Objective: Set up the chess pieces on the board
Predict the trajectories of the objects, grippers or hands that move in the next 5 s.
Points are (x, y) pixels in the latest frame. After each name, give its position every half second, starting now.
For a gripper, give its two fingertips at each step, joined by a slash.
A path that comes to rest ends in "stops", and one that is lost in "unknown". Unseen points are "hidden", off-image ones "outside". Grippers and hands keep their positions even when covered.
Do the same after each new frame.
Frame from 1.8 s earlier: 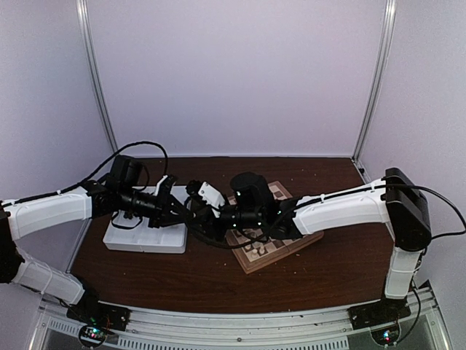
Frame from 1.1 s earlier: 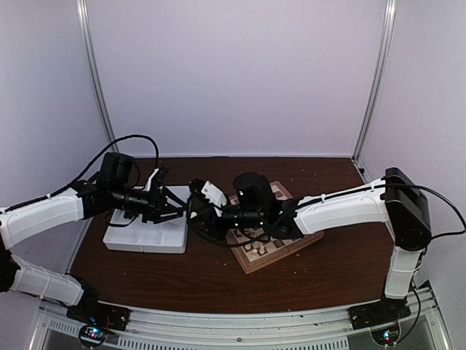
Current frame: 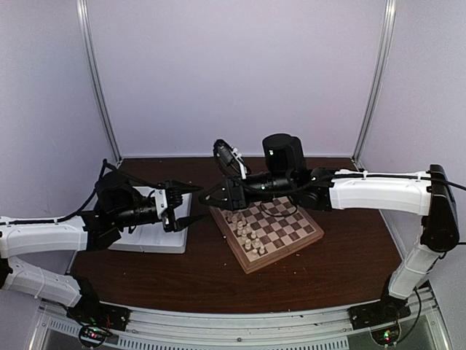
white chess pawn: (208, 198) hidden hidden hidden (215, 182) (229, 179) (246, 185) (276, 211) (288, 208) hidden hidden
robot's left gripper: (203, 189)/(208, 214) (204, 187)/(207, 204) (203, 185)/(206, 197) (203, 190)/(205, 195) (209, 188)/(210, 192) (232, 174)/(234, 177) (246, 188)/(248, 190) (277, 214)/(278, 216) (286, 211)/(288, 214) (285, 223)/(286, 226) (285, 224)/(286, 227)
robot's right gripper: (200, 198)/(203, 197) (197, 193)/(200, 193) (197, 193)/(200, 193) (197, 193)/(200, 194) (217, 185)/(227, 183) (260, 193)/(276, 186) (270, 190)/(282, 187) (298, 200)/(308, 199) (315, 206)/(326, 207) (317, 208)/(327, 209) (317, 210)/(328, 211)

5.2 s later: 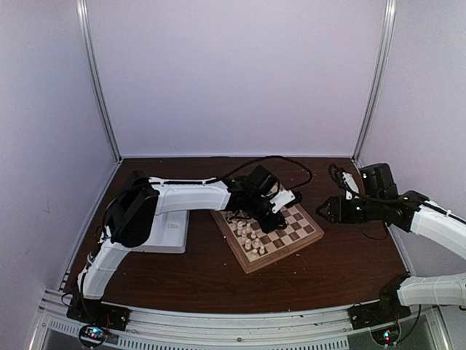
robot's left gripper: (284, 225)/(285, 228) (281, 226)/(284, 232) (280, 226)/(283, 233) (278, 223)/(283, 232) (272, 199)/(284, 219) (250, 170)/(268, 187) (264, 194)/(277, 203) (242, 186)/(257, 194) (177, 170)/(197, 174) (166, 174)/(187, 179) (165, 174)/(186, 178)
robot's right gripper: (317, 211)/(327, 212) (316, 212)/(327, 213) (316, 213)/(326, 214) (315, 214)/(326, 214) (315, 211)/(330, 212) (319, 208)/(342, 209) (317, 210)/(340, 209) (297, 210)/(310, 208) (276, 221)/(285, 216) (276, 226)/(283, 222) (276, 226)/(280, 223)

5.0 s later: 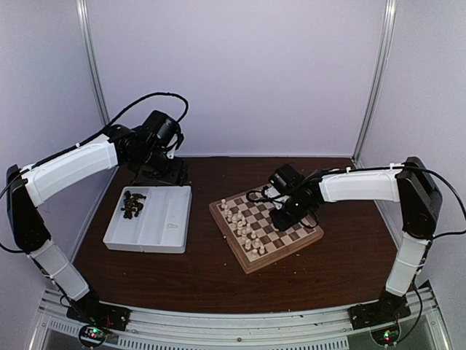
white chess pawn: hidden hidden (249, 205) (238, 203) (235, 207) stops
robot's left gripper: (165, 174)/(186, 178) (167, 177)/(188, 181) (168, 180)/(188, 182) (168, 181)/(188, 183) (167, 182)/(187, 184) (167, 182)/(187, 184) (167, 182)/(187, 184) (170, 203)/(181, 205) (173, 212)/(182, 216) (173, 221)/(183, 225) (173, 225)/(183, 229)
robot's right gripper: (276, 226)/(280, 223) (272, 218)/(274, 217) (249, 203)/(252, 202) (238, 200)/(240, 199) (235, 205)/(237, 204) (233, 209)/(237, 207) (232, 207)/(237, 203) (236, 186)/(241, 183) (243, 189)/(248, 186) stops

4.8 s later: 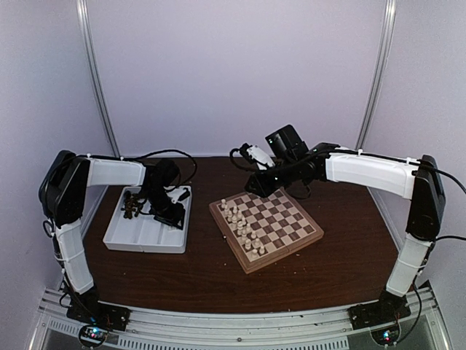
white chess pawn: (172, 226) hidden hidden hidden hidden hidden hidden hidden (176, 190) (187, 191) (200, 191)
robot's left gripper: (173, 225)/(183, 228) (168, 227)/(177, 231) (169, 231)/(172, 232) (166, 227)/(174, 231) (172, 229)/(178, 233) (178, 227)/(185, 232) (191, 227)/(194, 228) (184, 227)/(187, 228) (183, 193)/(186, 193) (196, 182)/(197, 181) (203, 188)/(204, 186)
robot's right gripper: (246, 190)/(251, 186) (247, 190)/(251, 187) (247, 190)/(251, 187) (248, 190)/(252, 187) (249, 191)/(253, 188) (249, 191)/(253, 188) (249, 191)/(254, 188) (245, 191)/(250, 188) (221, 200)/(231, 187) (209, 204)/(216, 179) (202, 205)/(208, 184)

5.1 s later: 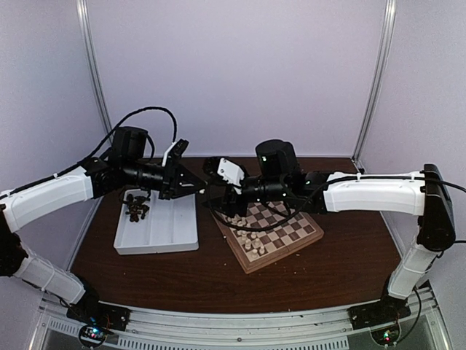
white chess pawn: (202, 191) (208, 192) (214, 193) (223, 192) (231, 190) hidden hidden hidden (213, 202) hidden hidden
robot's left gripper: (204, 188)/(205, 186) (207, 191)/(208, 189) (204, 193)/(210, 187) (193, 190)/(201, 204) (213, 187)/(219, 209) (218, 183)/(222, 202) (220, 183)/(223, 195) (220, 189)/(222, 195) (214, 201)/(215, 206) (213, 205)/(214, 210) (213, 206)/(214, 211)
robot's right gripper: (202, 205)/(208, 184) (202, 196)/(205, 186) (209, 200)/(212, 191) (226, 189)/(230, 183) (223, 191)/(226, 189) (216, 193)/(218, 193) (213, 189)/(215, 189) (215, 193)/(220, 192) (225, 195)/(233, 193) (215, 206)/(223, 204) (209, 208)/(215, 208)

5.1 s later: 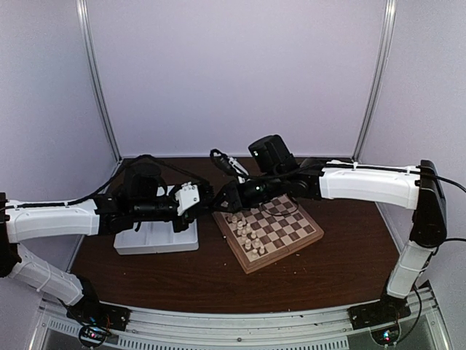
robot's left gripper: (212, 206)/(213, 210) (206, 211)/(207, 215) (196, 211)/(199, 217) (182, 211)/(184, 214) (178, 204)/(185, 212) (181, 192)/(195, 198) (200, 187)/(209, 188) (216, 182)/(216, 182) (220, 198)/(220, 198) (218, 210)/(218, 210) (213, 207)/(213, 207)
robot's right gripper: (209, 208)/(214, 208) (205, 211)/(207, 211) (196, 211)/(197, 211) (188, 207)/(188, 207) (212, 196)/(214, 196) (244, 199)/(250, 196) (280, 187)/(290, 187) (285, 191)/(294, 192) (285, 191)/(295, 191) (292, 190)/(303, 190) (297, 187)/(308, 188)

